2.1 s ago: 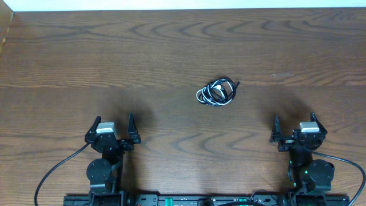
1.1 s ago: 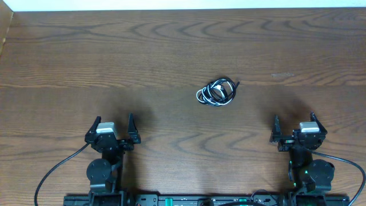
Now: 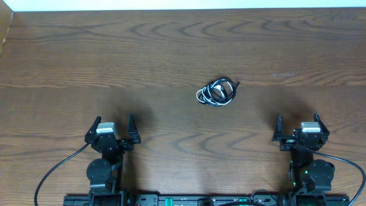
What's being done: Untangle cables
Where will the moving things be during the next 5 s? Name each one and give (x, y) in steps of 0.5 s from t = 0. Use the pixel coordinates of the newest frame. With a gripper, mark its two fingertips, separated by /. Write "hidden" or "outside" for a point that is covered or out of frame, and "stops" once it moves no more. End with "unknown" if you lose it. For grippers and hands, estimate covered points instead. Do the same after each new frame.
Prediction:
black cable: (220, 92) (220, 92) (220, 92) (220, 92) (220, 92) (220, 92) (220, 92) (220, 92) (220, 92) (221, 104) (223, 116)
white cable: (216, 93) (216, 93) (216, 93) (216, 93) (216, 93) (216, 93) (216, 93) (216, 93) (217, 93) (218, 104) (218, 110)
robot's left gripper: (101, 118)/(131, 116) (101, 119)/(130, 115) (105, 125)/(132, 121) (107, 121)/(135, 115) (113, 130)/(141, 122) (121, 95)/(147, 88) (153, 76)/(180, 73) (185, 85)/(208, 85) (201, 98)/(212, 99) (208, 100)/(209, 100) (218, 103)/(219, 103)
robot's right gripper: (279, 115)/(313, 114) (279, 114)/(312, 115) (281, 116)/(314, 118) (282, 111)/(315, 115) (277, 108)/(309, 111) (274, 105)/(305, 107) (274, 105)/(305, 107) (274, 105)/(305, 107) (273, 104)/(304, 107) (265, 105)/(293, 107) (242, 114)/(264, 115)

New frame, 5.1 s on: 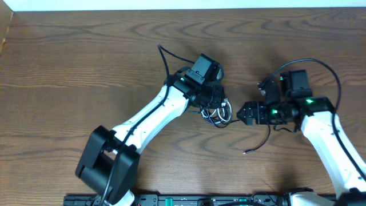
black cable: (224, 118) (226, 109) (228, 108) (233, 107) (193, 116) (193, 117) (192, 119) (192, 119) (194, 119) (204, 118) (216, 118)
white cable: (217, 112) (216, 106) (226, 104) (245, 102) (194, 110) (192, 110) (191, 111) (192, 112) (195, 110) (207, 105) (219, 105)
robot's left gripper: (220, 102)/(221, 102) (225, 93)/(226, 93) (211, 102)/(212, 103) (183, 109)/(184, 109) (159, 101)/(160, 101) (165, 98)/(185, 99) (169, 85)/(188, 86) (171, 97)/(188, 99) (181, 102)/(182, 102) (197, 92)/(198, 92) (217, 95)/(218, 96)
robot's right gripper: (238, 114)/(259, 115) (224, 110)/(234, 111) (242, 120)/(242, 120) (271, 86)/(271, 86) (328, 86)/(328, 86) (291, 87)/(304, 89) (287, 88)/(302, 91) (286, 88)/(302, 91) (286, 88)/(302, 91) (276, 89)/(293, 91) (234, 97)/(248, 97)

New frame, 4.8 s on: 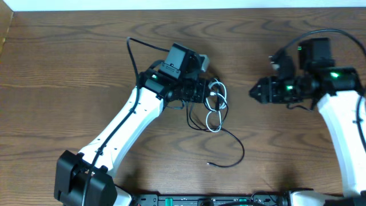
black cable: (213, 116) (221, 121) (229, 125) (261, 109) (247, 98) (243, 99) (242, 101) (242, 103) (242, 110) (240, 118) (216, 106)
white cable: (216, 103) (224, 108) (233, 114) (269, 102) (259, 94) (253, 93) (252, 97) (251, 101) (253, 106) (253, 111) (229, 100)
robot's left gripper: (209, 93)/(210, 93) (224, 98)/(225, 98) (210, 102)/(211, 102) (197, 102)/(198, 102) (196, 99)/(202, 100) (224, 98)/(232, 103) (232, 85)/(238, 91) (223, 77)/(233, 83) (230, 82)/(237, 87) (214, 101)/(215, 101) (224, 86)/(225, 86)
robot's right gripper: (250, 93)/(265, 94) (225, 99)/(234, 98) (238, 109)/(238, 109) (291, 95)/(291, 95) (273, 84)/(273, 84) (268, 85)/(268, 85) (267, 93)/(267, 93) (265, 93)/(265, 93) (260, 93)/(260, 93) (296, 107)/(299, 107) (293, 99)/(303, 101)

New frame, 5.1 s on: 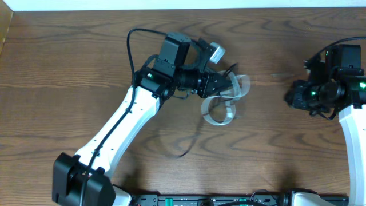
black cable: (213, 104) (226, 106) (216, 107) (205, 110) (194, 114) (182, 112) (177, 114) (161, 109) (157, 111) (170, 120) (173, 122)
white cable: (226, 99) (241, 107) (225, 108) (219, 112) (239, 116) (248, 118) (257, 120) (259, 109) (255, 105) (240, 110) (229, 117)
robot's left gripper: (231, 83)/(231, 83) (238, 82)/(238, 82) (235, 77)/(236, 78) (225, 80)/(226, 80) (177, 85)/(178, 85) (139, 75)/(140, 75) (132, 75)/(133, 74) (124, 61)/(125, 61) (168, 74)/(169, 74) (176, 91)/(177, 91) (174, 92)/(176, 92)
robot's right gripper: (284, 97)/(295, 99) (261, 89)/(274, 91) (236, 94)/(248, 93) (240, 104)/(240, 104) (291, 116)/(291, 116) (332, 130)/(332, 130) (343, 138)/(343, 138) (361, 126)/(361, 126) (333, 87)/(333, 87) (285, 97)/(285, 97) (237, 106)/(237, 106)

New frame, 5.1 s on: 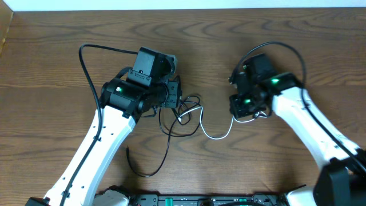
white cable: (226, 119) (226, 119) (226, 119) (226, 120) (226, 121) (227, 118) (237, 107) (249, 102) (249, 102) (249, 102) (257, 84)
robot's right gripper: (231, 111)/(233, 110) (229, 122)/(234, 121) (227, 113)/(234, 114) (233, 117)/(234, 117) (233, 117)/(233, 117) (233, 119)/(233, 119) (313, 71)/(313, 71) outside (286, 87)/(298, 92) (241, 107)/(252, 110) (237, 107)/(237, 107)

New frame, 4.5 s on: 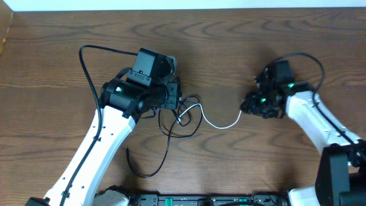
black cable: (173, 122) (176, 122) (177, 122) (173, 123) (173, 123) (187, 106) (200, 106) (202, 108) (202, 108) (201, 108) (246, 107)
white cable: (249, 102) (257, 84) (283, 69) (360, 62) (362, 60) (360, 82) stops
robot's left gripper: (174, 94)/(175, 94) (174, 94)/(175, 95) (173, 96)/(174, 96) (173, 96)/(174, 96) (173, 96)/(174, 96) (207, 59)/(209, 59) (189, 91)/(203, 95) (178, 95)/(185, 97) (177, 97)/(184, 98) (177, 97)/(184, 99) (174, 98)/(181, 100)
robot's right gripper: (241, 107)/(252, 110) (237, 107)/(237, 107) (330, 20)/(330, 20) outside outside (350, 53)/(365, 65) (299, 64)/(318, 72) (245, 95)/(263, 96) (215, 112)/(233, 120) (221, 107)/(228, 115) (230, 111)/(230, 111)

